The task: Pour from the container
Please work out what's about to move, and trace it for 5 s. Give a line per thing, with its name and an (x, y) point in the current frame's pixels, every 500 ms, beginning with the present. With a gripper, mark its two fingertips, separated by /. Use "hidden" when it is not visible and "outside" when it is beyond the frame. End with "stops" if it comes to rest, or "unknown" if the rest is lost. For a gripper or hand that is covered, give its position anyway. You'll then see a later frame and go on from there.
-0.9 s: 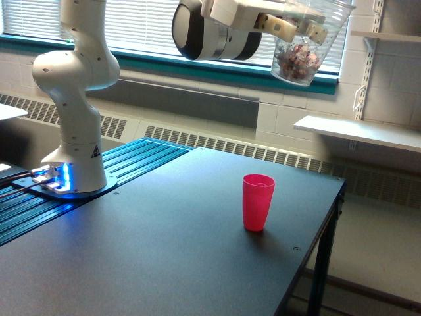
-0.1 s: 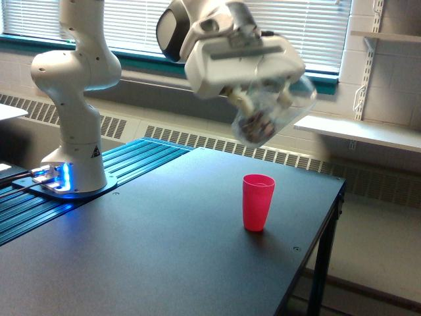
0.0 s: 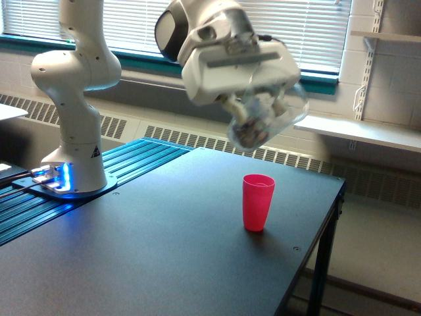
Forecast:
clear plastic cup: (267, 111) (245, 123) (251, 117) (259, 117) (258, 123) (250, 141) (247, 150) (250, 145) (253, 137) (257, 136) (256, 144)
wrapped candy: (256, 131) (234, 137) (242, 130) (251, 127) (250, 130) (244, 145) (243, 155) (247, 148) (249, 141) (252, 141) (252, 151)
wrapped candy: (245, 129) (225, 136) (234, 128) (242, 125) (242, 127) (237, 141) (240, 150) (243, 143) (247, 137) (250, 136) (250, 146)
wrapped candy: (249, 139) (226, 144) (234, 135) (242, 132) (241, 134) (234, 145) (234, 150) (238, 144) (242, 137) (246, 135) (247, 142)
white robot gripper: (244, 120)/(281, 113) (224, 132)/(258, 125) (233, 125)/(263, 118) (244, 126)/(269, 118) (243, 131)/(267, 124) (234, 148)/(259, 141) (230, 155)/(257, 150) (234, 149)/(260, 143) (236, 142)/(263, 135) (239, 139)/(267, 133) (239, 146)/(266, 141)

